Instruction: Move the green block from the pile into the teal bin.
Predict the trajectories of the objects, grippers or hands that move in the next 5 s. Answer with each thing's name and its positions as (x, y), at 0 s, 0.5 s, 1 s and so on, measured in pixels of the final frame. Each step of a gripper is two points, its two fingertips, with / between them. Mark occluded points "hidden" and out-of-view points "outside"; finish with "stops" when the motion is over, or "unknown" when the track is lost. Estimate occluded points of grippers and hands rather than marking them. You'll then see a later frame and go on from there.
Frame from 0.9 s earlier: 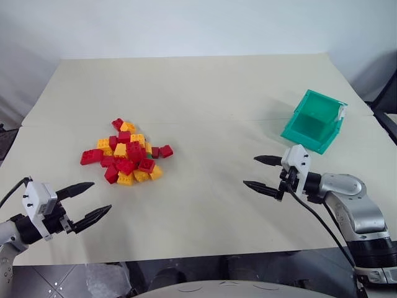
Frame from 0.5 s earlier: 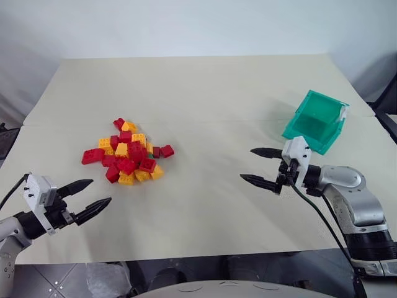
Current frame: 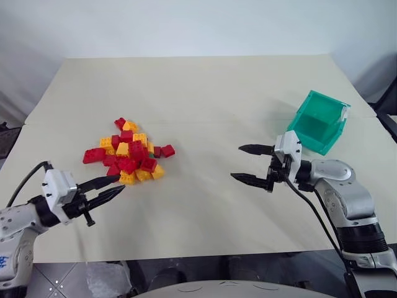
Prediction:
green block: (150, 156) (152, 155) (151, 160) (160, 165) (161, 165) (163, 165) (163, 165) (159, 166) (157, 171) (157, 166) (172, 136)
long yellow block: (128, 177) (131, 176) (131, 163) (143, 181) (144, 180) (145, 180) (145, 180) (143, 181) (140, 185) (137, 182) (142, 180)
small yellow block: (143, 174) (147, 173) (147, 172) (156, 196) (155, 199) (153, 202) (152, 205) stops
small yellow block: (158, 172) (159, 170) (159, 169) (167, 179) (168, 179) (169, 178) (169, 178) (167, 183) (168, 192) (169, 193) (172, 193)
small red block: (149, 165) (151, 163) (167, 162) (179, 156) (180, 156) (180, 156) (179, 157) (177, 157) (175, 157) (175, 157) (178, 156)
small red block: (114, 174) hidden (103, 174) hidden hidden hidden (104, 174) (102, 176) (101, 176) (101, 176) (104, 174)
small red block: (136, 148) (139, 147) (138, 107) (135, 101) (136, 100) (138, 100) (138, 100) (135, 100) (133, 102) (133, 102) (136, 100)
yellow and red stacked block: (140, 140) (143, 138) (152, 102) (149, 106) (150, 105) (152, 105) (152, 105) (149, 105) (146, 106) (147, 107) (150, 105)
long yellow block: (150, 148) (152, 146) (155, 130) (159, 128) (161, 127) (162, 127) (162, 127) (159, 128) (157, 128) (157, 129) (161, 127)
left gripper: (121, 176)/(125, 186) (156, 163)/(157, 165) (138, 139)/(138, 141) (151, 165)/(151, 166) (137, 159)/(144, 169) (124, 154)/(136, 171) (125, 149)/(141, 172) (159, 151)/(167, 175) (165, 161)/(165, 185) (157, 160)/(162, 177) (170, 132)/(179, 147)
right gripper: (238, 148)/(230, 174) (228, 153)/(220, 179) (231, 151)/(220, 177) (229, 149)/(218, 174) (229, 148)/(220, 174) (229, 146)/(221, 173) (230, 147)/(222, 173) (233, 149)/(223, 174) (236, 147)/(224, 172) (236, 148)/(224, 172) (243, 144)/(231, 169)

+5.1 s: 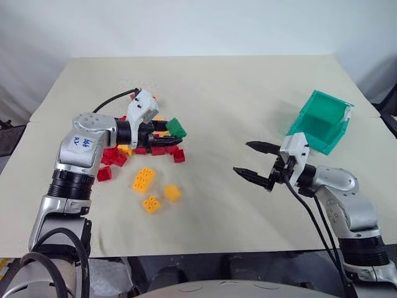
green block: (176, 129) (220, 150) (242, 168) (242, 170) (241, 172) (238, 172) (237, 171) (235, 171) (282, 118) (334, 107) hidden
small red block: (136, 99) (145, 98) (145, 98) (146, 98) (146, 98) (140, 99) (139, 99) (137, 99) stops
yellow and red stacked block: (151, 104) (158, 103) (158, 103) (160, 103) (159, 103) (154, 104) (152, 104) (151, 104) stops
long yellow block: (161, 127) (168, 125) (168, 125) (169, 125) (169, 125) (165, 127) (163, 127) (162, 127) stops
left gripper: (174, 125)/(183, 140) (218, 145)/(223, 162) (241, 161)/(244, 178) (207, 157)/(212, 179) (163, 153)/(169, 178) (141, 157)/(150, 186) (145, 158)/(154, 187) (149, 158)/(158, 189) (189, 140)/(199, 171) (221, 127)/(233, 156) (182, 113)/(199, 138)
right gripper: (245, 143)/(233, 168) (268, 147)/(254, 171) (283, 154)/(265, 177) (291, 154)/(274, 177) (302, 155)/(286, 178) (293, 158)/(278, 179) (265, 162)/(252, 178) (238, 166)/(226, 176) (288, 116)/(274, 121) (339, 104)/(325, 109) (300, 105)/(274, 119)

